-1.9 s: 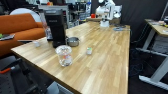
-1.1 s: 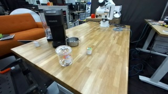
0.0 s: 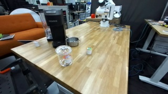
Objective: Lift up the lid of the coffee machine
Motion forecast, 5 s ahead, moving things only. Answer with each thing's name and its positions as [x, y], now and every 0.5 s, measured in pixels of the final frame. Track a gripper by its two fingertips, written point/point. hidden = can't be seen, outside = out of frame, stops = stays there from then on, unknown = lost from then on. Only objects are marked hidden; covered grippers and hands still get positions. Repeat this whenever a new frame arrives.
gripper: outside outside outside outside outside outside outside [54, 6]/outside [53, 11]/outside [52, 11]/outside [51, 12]/outside

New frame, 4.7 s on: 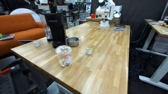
gripper: [52, 11]/outside [50, 13]/outside [50, 16]/[48, 2] [52, 16]/[51, 7] [54, 13]/[53, 12] [53, 13]/[53, 13] [51, 15]/[51, 15] [52, 16]/[52, 16] [52, 16]/[52, 16] [52, 15]/[52, 15] [52, 13]/[52, 12]

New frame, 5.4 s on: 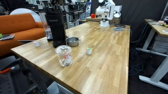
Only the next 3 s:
black coffee machine lid: [53, 11] [51, 10] [50, 8] [51, 6] stops
gripper: [51, 7]/[51, 7] [48, 6]/[48, 6] [46, 3]/[46, 3] outside outside [31, 1]/[31, 1] [16, 9]/[15, 7]

